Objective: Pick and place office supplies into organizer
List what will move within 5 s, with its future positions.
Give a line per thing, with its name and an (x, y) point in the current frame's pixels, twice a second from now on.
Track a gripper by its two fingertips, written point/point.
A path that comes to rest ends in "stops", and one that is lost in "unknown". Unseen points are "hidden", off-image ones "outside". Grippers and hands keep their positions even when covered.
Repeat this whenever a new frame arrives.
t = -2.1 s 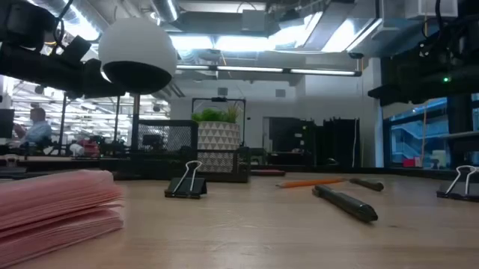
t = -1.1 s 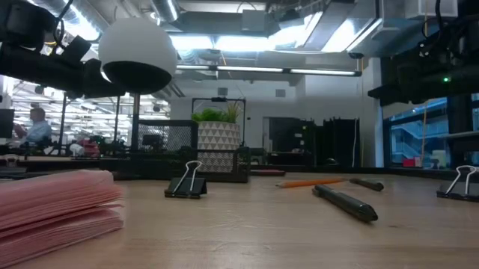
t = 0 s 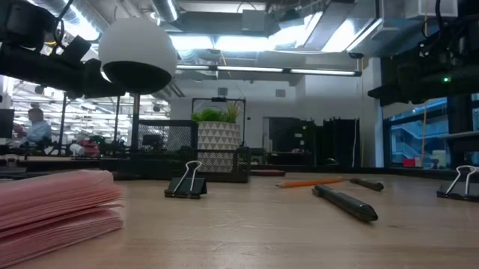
robot's left gripper: (123, 95)/(123, 95) (123, 95)/(123, 95) (123, 95)/(123, 95) (123, 95)/(123, 95) (132, 71)/(130, 65) (135, 34)/(126, 29) (166, 56)/(161, 58) (131, 91)/(124, 93) (14, 129)/(1, 138) (15, 142)/(1, 153) (12, 151)/outside

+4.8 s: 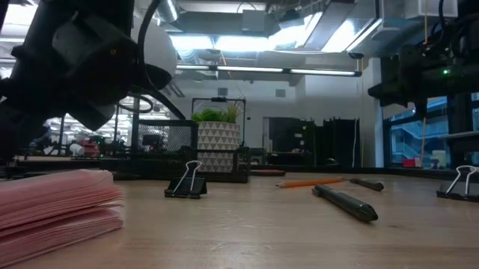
black binder clip: (9, 170) (8, 171) (8, 171) (39, 149) (117, 95) (159, 99) (154, 119) (149, 139) (144, 160) (146, 164) (147, 167)
robot's left gripper: (14, 146)/(1, 158) (11, 158)/(0, 169) (8, 162)/(4, 166) (4, 142)/(4, 142) (114, 89)/(114, 89) (154, 95)/(154, 95) (157, 99)/(157, 99) (148, 127)/(148, 127) (137, 148)/(137, 148) (137, 148)/(137, 149) (140, 137)/(139, 137)
robot's right gripper: (372, 92)/(372, 94) (372, 91)/(372, 93) (372, 91)/(372, 93) (372, 91)/(372, 93) (372, 85)/(373, 86) (372, 78)/(373, 80) stops

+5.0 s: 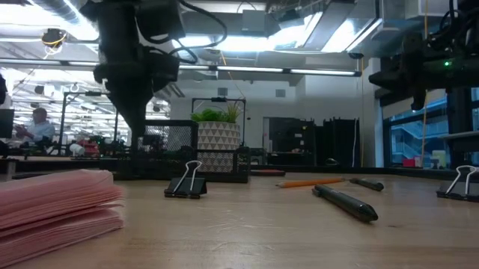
black pen: (78, 176) (78, 176) (78, 176) (78, 176) (78, 176) (81, 177) (85, 177) (88, 178) stops
robot's left gripper: (140, 137)/(139, 137) (77, 126)/(75, 125) (25, 153)/(19, 157) (26, 164)/(20, 167) (16, 174)/(8, 179) (16, 180)/(10, 182) (24, 181)/(24, 181) (30, 182)/(30, 182) (38, 179)/(28, 181) (32, 181)/(18, 184) (37, 182)/(25, 185)
robot's right gripper: (372, 78)/(373, 80) (372, 78)/(373, 80) (372, 78)/(373, 80) (372, 78)/(373, 80) (372, 79)/(373, 81) (372, 79)/(373, 81) (372, 79)/(373, 81) (372, 78)/(373, 80) (372, 82)/(373, 85) (372, 82)/(373, 85) (372, 90)/(372, 92)

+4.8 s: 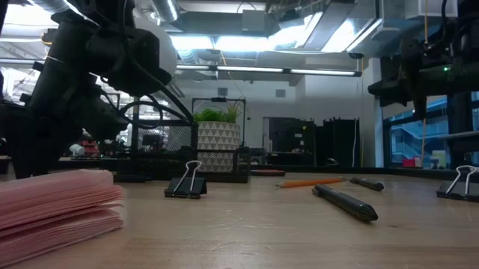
black pen: (90, 178) (90, 178) (91, 178) (93, 178) (94, 178) (95, 178) (100, 179) (101, 179) (105, 172) (125, 140) (145, 108)
robot's left gripper: (36, 182)/(23, 184) (39, 182)/(26, 185) (37, 183)/(24, 186) (55, 182)/(44, 185) (73, 184)/(64, 187) (99, 187)/(93, 189) (132, 186)/(128, 189) (140, 185)/(137, 188) (132, 192)/(130, 193) (134, 176)/(133, 176) (174, 99)/(173, 98)

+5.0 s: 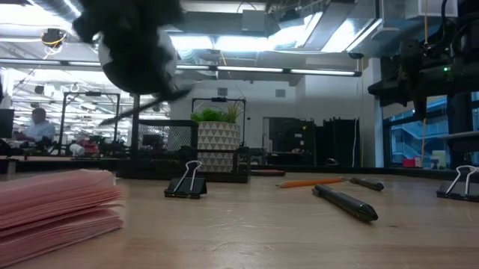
black pen: (145, 108) (164, 106) (183, 105) (177, 125) (176, 125) (170, 142) (168, 146) (168, 146) hidden hidden hidden
robot's left gripper: (174, 99)/(173, 98) (205, 58)/(205, 57) (207, 86)/(207, 86) (194, 111)/(194, 110) (193, 112)/(193, 112) (194, 111)/(195, 110) (205, 33)/(200, 26) (195, 117)/(190, 109) (201, 158)/(196, 148) (200, 168)/(195, 159) (197, 166)/(196, 164)

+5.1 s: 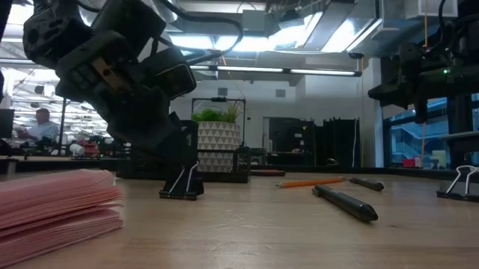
black binder clip: (183, 185) (181, 160) (171, 140) (165, 162) (165, 166) stops
pink sticky note pad: (52, 214) (52, 214) (52, 214) (52, 214) (52, 214) (52, 214) (52, 214) (52, 214) (56, 217) (120, 207) (175, 194)
robot's left gripper: (196, 165)/(195, 164) (187, 105)/(187, 105) (170, 120)/(170, 120) (166, 149)/(166, 149) (169, 152)/(168, 153) (189, 103)/(185, 104) (113, 63)/(109, 61) (42, 142)/(42, 142) outside (124, 218)/(123, 218) (194, 198)/(193, 198)

